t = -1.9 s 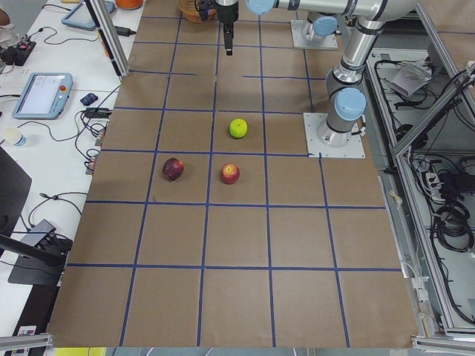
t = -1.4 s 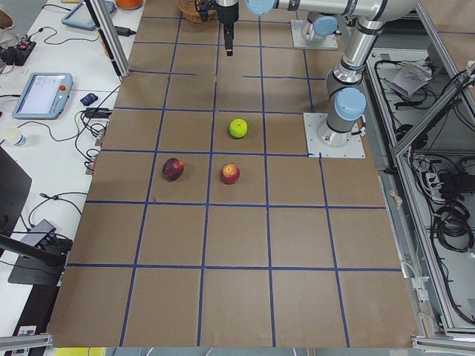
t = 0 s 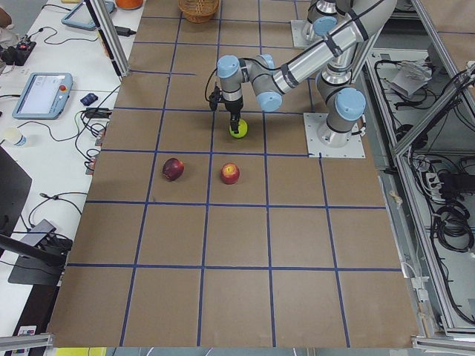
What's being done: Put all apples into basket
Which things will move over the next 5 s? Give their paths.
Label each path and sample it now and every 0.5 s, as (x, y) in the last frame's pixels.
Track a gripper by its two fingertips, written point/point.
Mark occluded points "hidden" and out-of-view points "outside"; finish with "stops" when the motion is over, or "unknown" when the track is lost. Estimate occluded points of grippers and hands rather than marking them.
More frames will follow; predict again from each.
green apple: (238, 128) (237, 129) (236, 127) (226, 103) (217, 79) (214, 69) stops
robot's left gripper: (236, 133)/(238, 118) (239, 137)/(240, 123) (236, 135)/(237, 122) (223, 109)/(221, 97) (218, 83)/(213, 72) (219, 72)/(213, 62) (216, 72)/(212, 60) (210, 82)/(209, 69) (207, 106)/(210, 91) (219, 143)/(225, 127) (228, 175)/(233, 158)
robot's right gripper: outside outside outside outside outside outside outside (222, 7)/outside (215, 33)/(219, 22) (217, 54)/(221, 45) (217, 70)/(220, 59)

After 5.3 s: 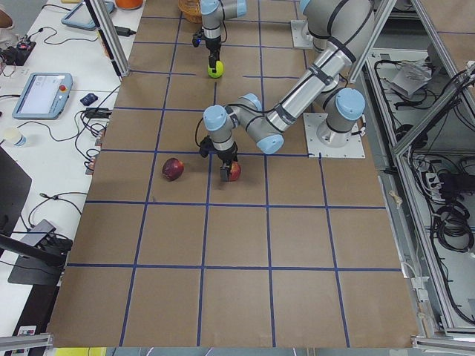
green apple: (215, 69) (214, 48) (212, 27) (210, 5) hidden hidden hidden hidden hidden hidden hidden
red-yellow apple: (231, 171) (230, 164) (230, 158) (229, 151) (224, 119) (218, 88) (215, 72) (215, 72) hidden hidden (215, 72)
robot's left gripper: (231, 179)/(236, 162) (230, 180)/(235, 164) (229, 180)/(233, 164) (228, 159)/(230, 146) (222, 114)/(221, 102) (219, 85)/(214, 75) (219, 77)/(213, 68) (213, 73)/(206, 61) (201, 89)/(197, 75) (192, 125)/(195, 110) (178, 149)/(189, 135)
robot's right gripper: (215, 73)/(218, 63) (214, 74)/(217, 64) (209, 53)/(213, 44) (208, 10)/(212, 2) outside outside outside outside outside outside (204, 5)/outside

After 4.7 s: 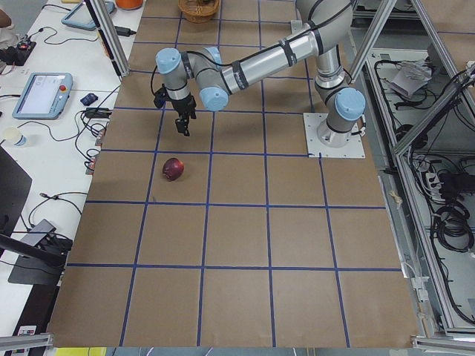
red-yellow apple: hidden (215, 72) (215, 72) (215, 72) (215, 72) (215, 72) (213, 60) (210, 36) (207, 12) hidden hidden
dark red apple: (173, 169) (173, 169) (173, 170) (173, 172) (173, 173) (174, 168) (181, 149) (195, 118) (208, 88) (214, 72) (213, 73)
robot's left gripper: (188, 134)/(194, 118) (172, 153)/(186, 139) (163, 161)/(181, 150) (161, 172)/(179, 161) (163, 178)/(179, 167) (164, 177)/(179, 166) (172, 157)/(183, 143) (196, 125)/(201, 111) (210, 94)/(209, 82) (219, 76)/(214, 65) (221, 73)/(217, 61)
robot's right gripper: outside (205, 13)/(208, 4) (208, 37)/(212, 27) (211, 58)/(216, 48) (215, 70)/(219, 58) (214, 75)/(218, 64) (214, 78)/(218, 67) (210, 65)/(214, 57) (204, 23)/(209, 16) outside outside

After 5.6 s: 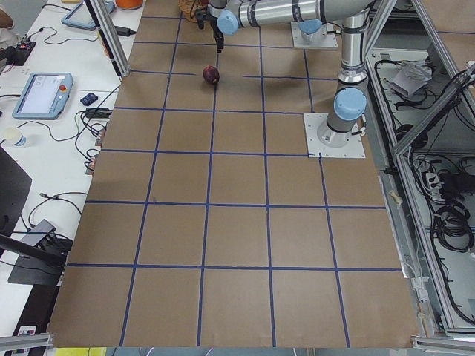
dark red apple: (211, 75) (211, 75) (211, 75) (211, 75) (211, 75) (211, 75) (211, 75) (211, 75) (209, 69) (202, 50) (202, 20)
robot's left gripper: (219, 52)/(217, 38) (230, 51)/(231, 37) (232, 55)/(234, 40) stops
robot's right gripper: (206, 1)/outside (206, 0)/outside outside (205, 17)/(210, 9) (201, 43)/(212, 35) (202, 67)/(215, 60) (205, 75)/(218, 68) (206, 78)/(218, 71) (206, 78)/(216, 71) (197, 57)/(208, 49) (197, 20)/(206, 12)

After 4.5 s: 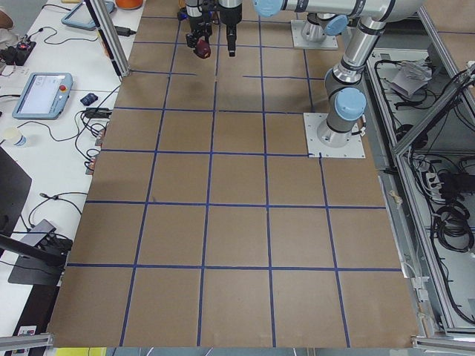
dark red apple: (202, 50) (202, 20) hidden hidden hidden hidden hidden hidden hidden hidden hidden
robot's right gripper: (197, 55)/(208, 48) (197, 19)/(206, 11) (200, 1)/outside (197, 4)/outside (198, 8)/outside (200, 4)/outside outside outside outside outside outside

